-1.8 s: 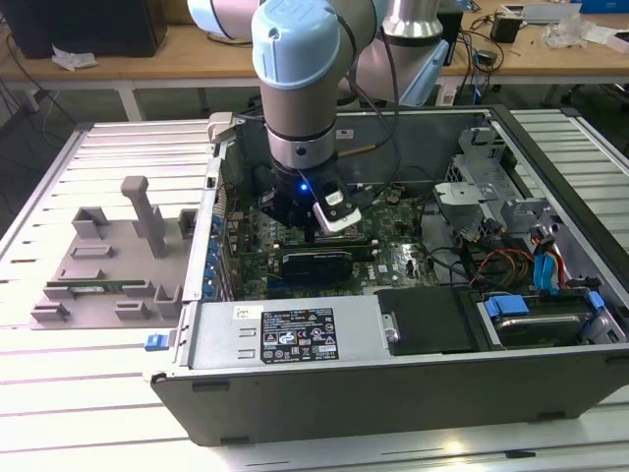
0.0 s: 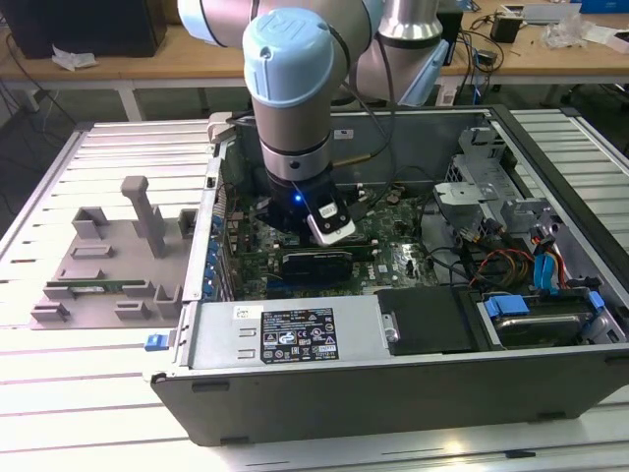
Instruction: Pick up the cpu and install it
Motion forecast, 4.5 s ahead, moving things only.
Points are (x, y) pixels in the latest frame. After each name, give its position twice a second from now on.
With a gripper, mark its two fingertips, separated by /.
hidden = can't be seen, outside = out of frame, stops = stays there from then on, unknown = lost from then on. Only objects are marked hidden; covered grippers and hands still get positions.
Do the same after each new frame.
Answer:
gripper: (306, 242)/(306, 242) (305, 240)/(304, 240) (303, 235)/(303, 235) (303, 225)/(303, 225) (305, 224)/(304, 224) (316, 225)/(316, 225) (330, 225)/(329, 225) (336, 222)/(336, 222) (336, 211)/(336, 211) (336, 208)/(336, 208)

